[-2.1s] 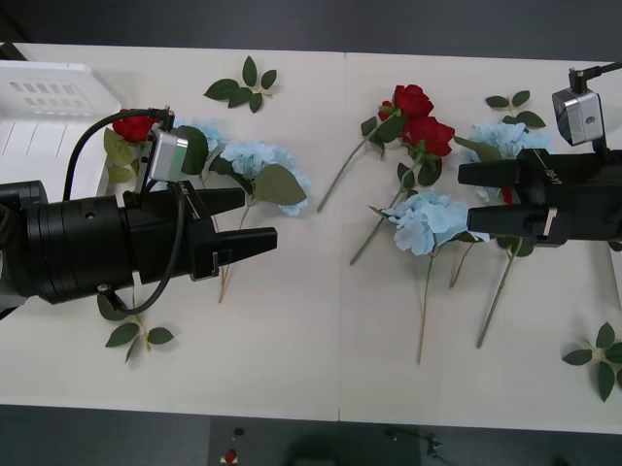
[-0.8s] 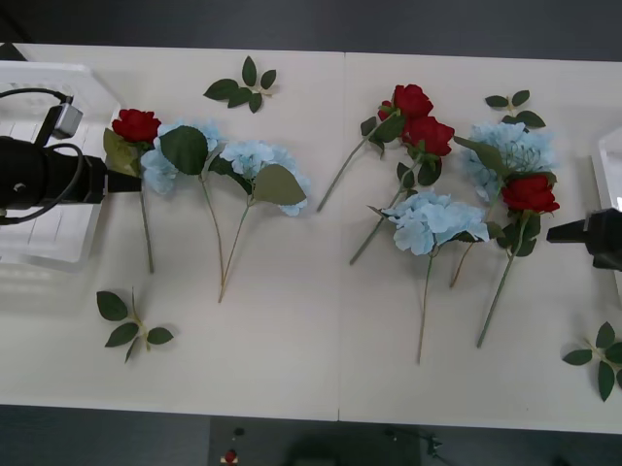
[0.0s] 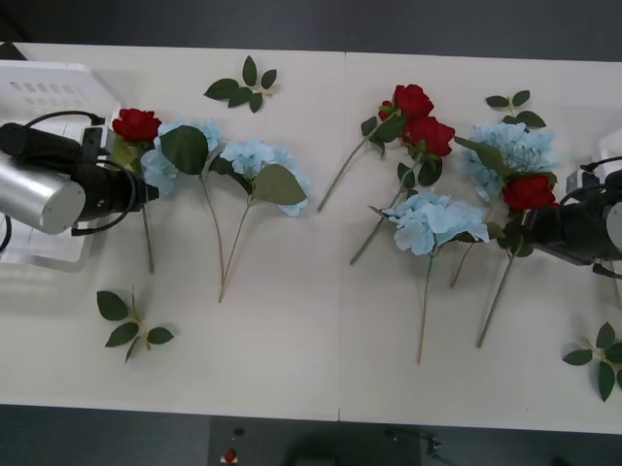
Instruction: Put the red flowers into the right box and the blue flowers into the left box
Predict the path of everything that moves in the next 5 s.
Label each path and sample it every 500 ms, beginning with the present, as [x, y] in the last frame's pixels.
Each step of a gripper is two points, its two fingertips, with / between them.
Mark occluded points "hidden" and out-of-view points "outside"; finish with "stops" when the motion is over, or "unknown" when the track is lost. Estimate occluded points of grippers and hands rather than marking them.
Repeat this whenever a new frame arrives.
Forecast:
red rose with olive leaves: [135, 167] [137, 168] [150, 160] [164, 137] [152, 108] [178, 93] [246, 88] [317, 101] [361, 114] [402, 111] [408, 109]
red rose: [520, 234] [522, 238] [530, 238] [535, 227] hidden hidden hidden hidden hidden hidden hidden
blue hydrangea: [191, 175] [191, 175] [198, 174] [207, 173] [203, 175] stops
robot's left gripper: [155, 193]/[107, 195] [169, 203]/[127, 204] [158, 202]/[157, 202] [153, 168]/[153, 168] [146, 160]/[146, 160] [160, 148]/[159, 148] [254, 147]/[253, 147] [351, 161]/[351, 161] [387, 184]/[386, 184] [435, 177]/[435, 177] [437, 174]/[436, 174]
robot's right gripper: [510, 231]/[556, 251] [510, 236]/[535, 246] [521, 241]/[522, 241] [569, 204]/[570, 204] outside outside outside outside [524, 262]/[524, 223] [437, 284]/[437, 244] [396, 281]/[404, 245]

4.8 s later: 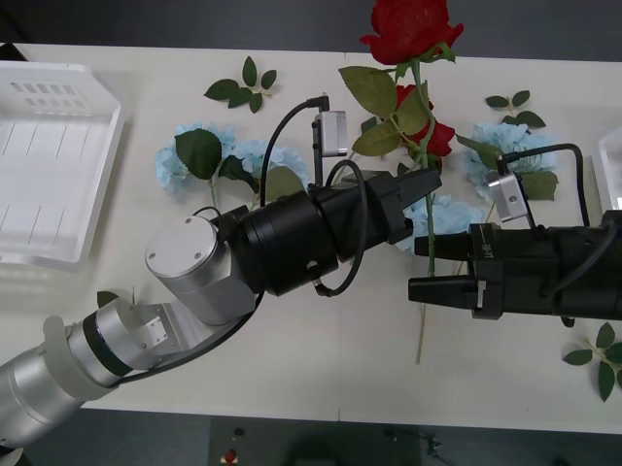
red rose with olive leaves: [408, 109] [408, 109] [426, 90] [445, 71] hidden hidden hidden hidden hidden hidden hidden
blue hydrangea: [202, 175] [202, 175] [202, 175] [202, 175] [202, 175] [202, 175] [202, 175] [202, 175] [202, 175] [203, 175] [183, 176]
robot's left gripper: [437, 174]/[437, 174] [436, 174]/[436, 174] [429, 177]/[420, 176] [302, 160]/[282, 159] [154, 198]/[143, 189] [163, 204]/[132, 200] [212, 201]/[174, 204] [212, 191]/[172, 193] [229, 194]/[192, 193] [219, 195]/[210, 195] [214, 206]/[214, 206]
robot's right gripper: [408, 284]/[413, 247] [390, 269]/[394, 252] [393, 259]/[393, 258] [396, 243]/[396, 242] [619, 168]/[619, 168] outside outside outside [485, 151]/[527, 181] [460, 186]/[508, 204] [475, 191]/[491, 198]

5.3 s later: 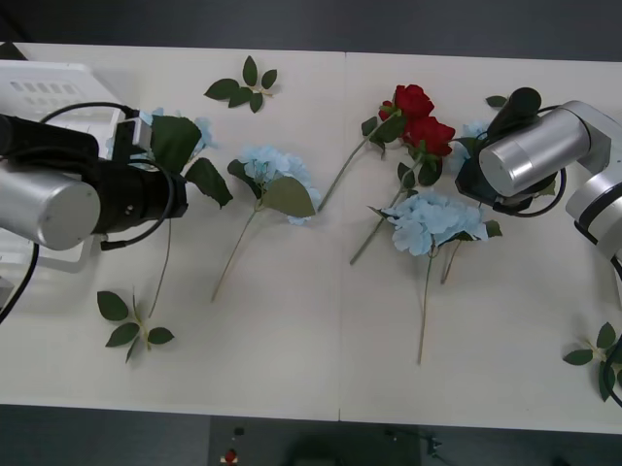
blue hydrangea: [168, 178] [29, 73] hidden [31, 169] stops
blue hydrangea: [491, 175] [518, 103] [460, 101] [354, 100] [306, 96] [305, 94] [304, 96] [303, 97] [300, 95] hidden hidden
blue hydrangea: [433, 242] [421, 196] [456, 220] [464, 224] stops
robot's left gripper: [175, 196]/[175, 196] [18, 78]/[18, 78] outside outside [105, 159]/[63, 148] [221, 251]/[212, 212] [340, 271]/[333, 244] [377, 228]/[372, 222] [354, 212]/[354, 212] [176, 180]/[175, 179] outside
robot's right gripper: [481, 194]/[481, 195] [513, 126]/[513, 127] [472, 143]/[472, 143] [337, 139]/[337, 138] [305, 131]/[305, 131] [304, 137]/[304, 137] [304, 137]/[304, 137] [304, 139]/[304, 139] [301, 144]/[306, 136] [294, 153]/[311, 129] [469, 198]/[485, 174]

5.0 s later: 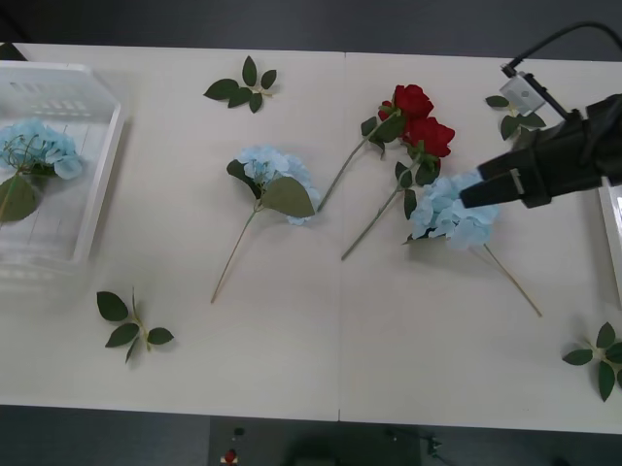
blue hydrangea: [270, 198] [270, 198] [270, 198] [270, 198] [270, 198] [231, 171] [180, 145] [183, 188] stops
blue hydrangea: [464, 224] [464, 224] [464, 224] [462, 225] [468, 181] [424, 150] [353, 147] [332, 142] [332, 139] [332, 136] [324, 131]
robot's left gripper: outside outside [35, 156]/outside [204, 180]/[155, 161] [275, 221]/[236, 199] [245, 202]/[242, 200] [175, 163]/[165, 160] [223, 222]/[184, 193] [315, 252]/[296, 225] [394, 250]/[382, 237] [387, 230]/[386, 230]
robot's right gripper: [469, 198]/[485, 174] [529, 266]/[560, 235] [462, 257]/[495, 234] [464, 244]/[479, 235] [466, 229]/[466, 229] [422, 170]/[423, 169] [354, 165]/[354, 165] [332, 167]/[332, 167] [332, 166]/[332, 166] stops

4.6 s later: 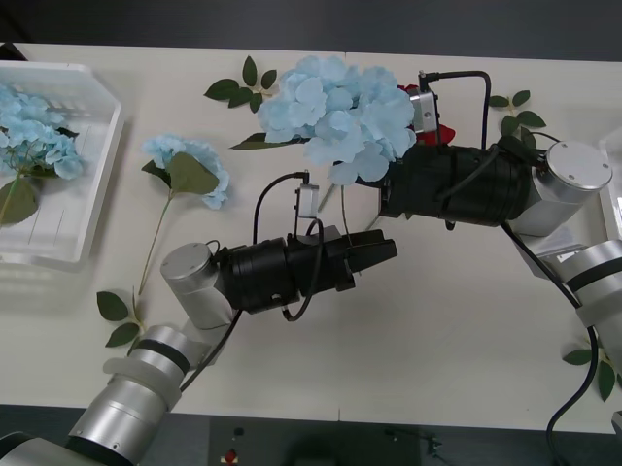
red rose: [411, 173] [411, 173] [411, 173] [411, 173] [411, 173] [411, 173] [411, 173] [414, 174] [461, 153] hidden hidden
blue hydrangea: [183, 188] [183, 188] [183, 188] [183, 188] [183, 188] [183, 188] [183, 188] [183, 188] [191, 188] [87, 117] hidden
blue hydrangea: [332, 136] [322, 130] [258, 98] hidden hidden [16, 139] stops
robot's left gripper: [395, 245]/[386, 236] [386, 230]/[386, 230] [348, 206]/[348, 206] [107, 121]/[106, 121] outside outside [110, 170]/[59, 149] [204, 223]/[161, 200] [188, 216]/[179, 212] [113, 155]/[112, 155] outside
robot's right gripper: [332, 164]/[332, 164] [331, 162]/[332, 160] [327, 174]/[334, 146] [362, 141]/[399, 161] [365, 140]/[409, 172] [392, 149]/[429, 181] [391, 166]/[430, 193] [403, 177]/[414, 183] [424, 166]/[425, 166] outside outside

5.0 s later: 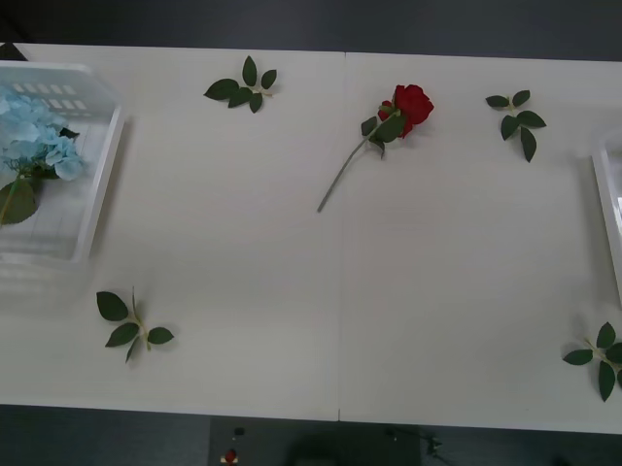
red rose: [386, 131] [386, 131] [386, 131] [386, 131] [386, 131] [386, 131] [386, 131] [386, 131] [387, 131] [390, 131] [445, 136]
robot's left gripper: outside outside [63, 130]/[22, 130] [149, 157]/[133, 132] [205, 214]/[209, 187] [228, 222]/[221, 174] [231, 221]/[219, 165] [231, 218]/[219, 163] [228, 215]/[215, 162] stops
robot's right gripper: outside [543, 145]/[592, 170] [358, 132]/[401, 160] [383, 128]/[424, 151] [360, 116]/[397, 144] [349, 144]/[386, 170] [339, 161]/[377, 189] [322, 178]/[362, 201] [326, 186]/[360, 198] [342, 191]/[343, 191] [392, 194]/[392, 194]

